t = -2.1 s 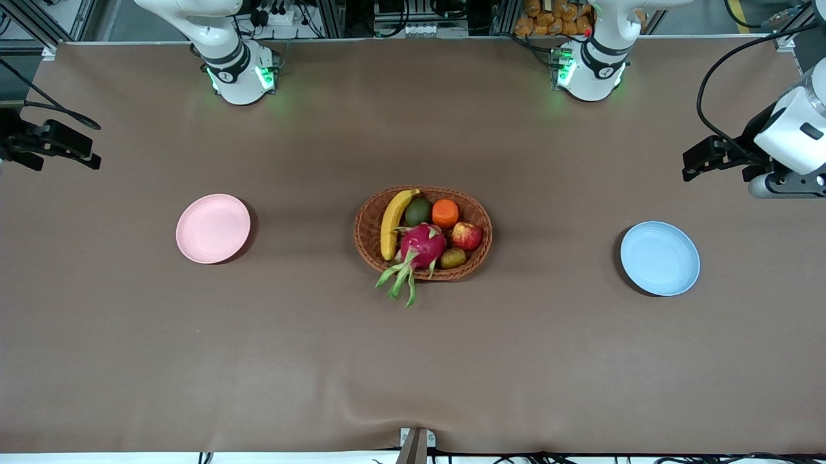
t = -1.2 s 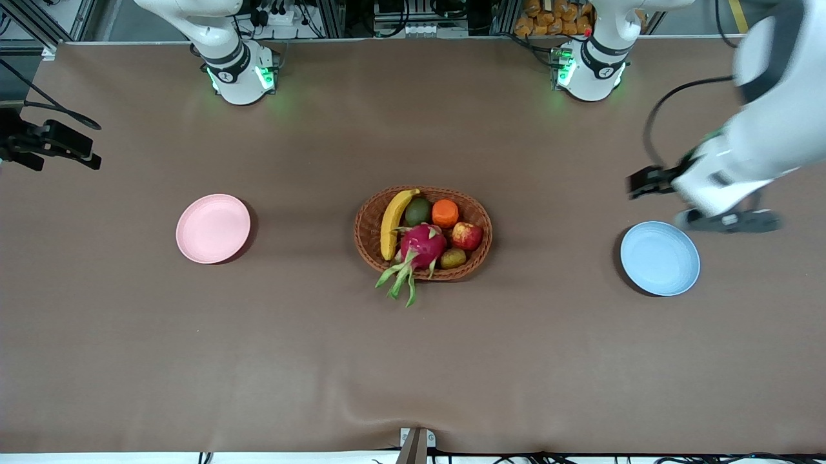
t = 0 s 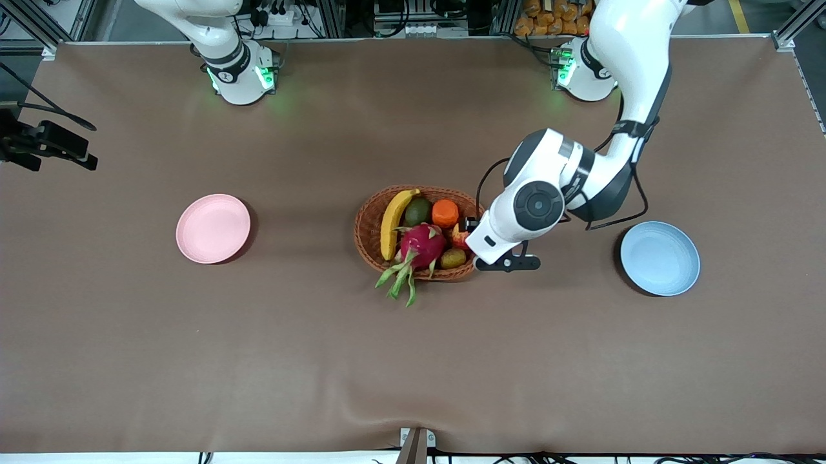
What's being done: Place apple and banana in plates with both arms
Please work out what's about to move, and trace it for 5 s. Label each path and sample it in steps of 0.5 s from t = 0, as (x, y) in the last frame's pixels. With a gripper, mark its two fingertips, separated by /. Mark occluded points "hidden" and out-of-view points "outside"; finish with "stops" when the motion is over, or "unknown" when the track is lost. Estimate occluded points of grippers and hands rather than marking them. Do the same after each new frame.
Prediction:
red apple: (467, 236) hidden hidden hidden hidden hidden (542, 255) (592, 260) (621, 260) (641, 257) (661, 254)
robot's left gripper: (470, 229)/(508, 228) (449, 231)/(484, 232) (447, 231)/(482, 232) (449, 230)/(482, 231) (451, 231)/(480, 232) (453, 232)/(478, 233) (499, 238)/(528, 239) (586, 255)/(615, 256) (652, 253)/(681, 255) (660, 246)/(687, 249) (659, 248)/(685, 250)

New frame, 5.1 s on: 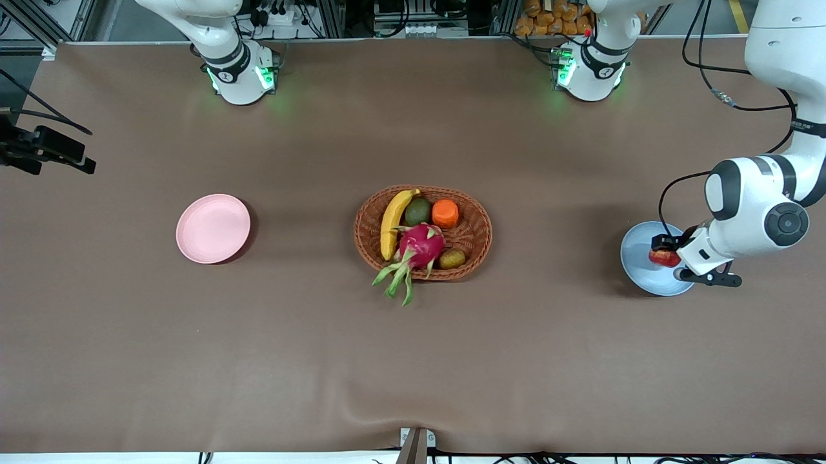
red apple: (665, 254) (658, 251) (653, 249) (651, 246) stops
robot's left gripper: (658, 248)/(684, 251) (652, 248)/(688, 252) (668, 254)/(708, 259) (675, 258)/(719, 266) (686, 264)/(732, 272) (684, 252)/(735, 261) (720, 175)/(778, 181) (743, 142)/(805, 146) (745, 146)/(806, 149) (742, 149)/(803, 149) (740, 152)/(800, 151)
robot's right gripper: (41, 169)/(91, 168) (45, 169)/(94, 168) (44, 169)/(92, 168) (43, 172)/(91, 171) (43, 172)/(91, 171) (41, 173)/(89, 173) (41, 174)/(88, 172) (42, 169)/(88, 168) (170, 191)/(212, 179) (323, 181)/(363, 171) (385, 173)/(421, 170)

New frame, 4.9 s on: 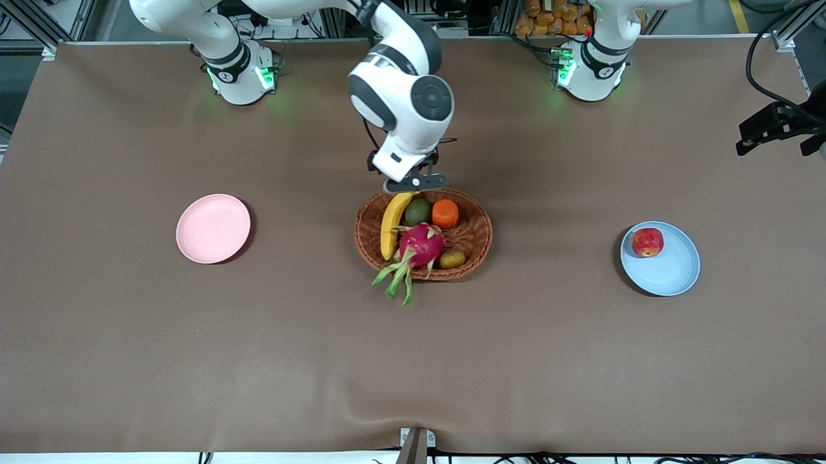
yellow banana: (394, 222) (394, 222) (394, 222) (394, 221) (394, 221) (394, 220) (393, 220) (391, 220) (376, 227) (334, 239) (262, 243)
robot's left gripper: (741, 151)/(800, 150) (738, 153)/(798, 152) (737, 154)/(796, 154) (734, 156)/(793, 156) (733, 156)/(792, 156) (729, 156)/(787, 157) stops
robot's right gripper: (379, 170)/(415, 167) (402, 180)/(436, 179) (406, 181)/(433, 180) (405, 187)/(426, 187) (402, 195)/(420, 194) (408, 196)/(413, 196) (407, 195)/(413, 195) (405, 193)/(410, 193) (397, 194)/(403, 194) (351, 204)/(358, 204) (271, 202)/(279, 202)

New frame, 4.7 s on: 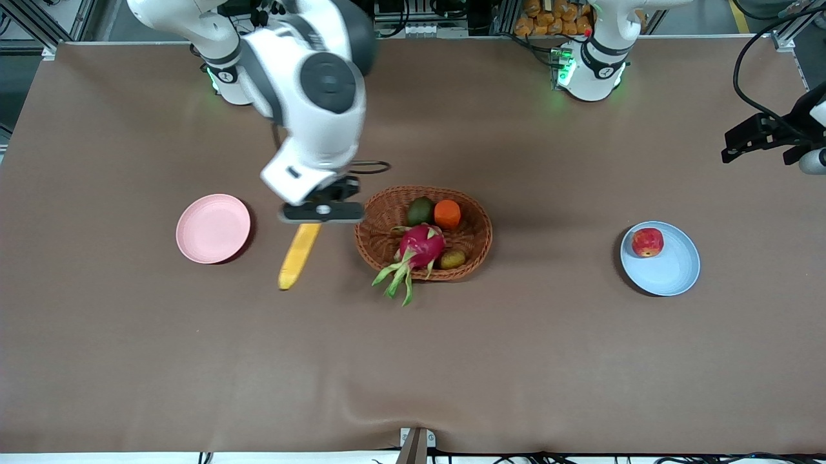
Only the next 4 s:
yellow banana: (303, 246) (226, 241) (208, 235) (207, 231) (208, 226) (209, 221) (210, 217) stops
robot's right gripper: (316, 204)/(323, 204) (239, 199)/(247, 200) (216, 201)/(223, 202) (212, 203)/(218, 204) (215, 203)/(221, 204) (223, 197)/(229, 197) (206, 192)/(237, 196) (169, 192)/(211, 199) (118, 191)/(167, 190)

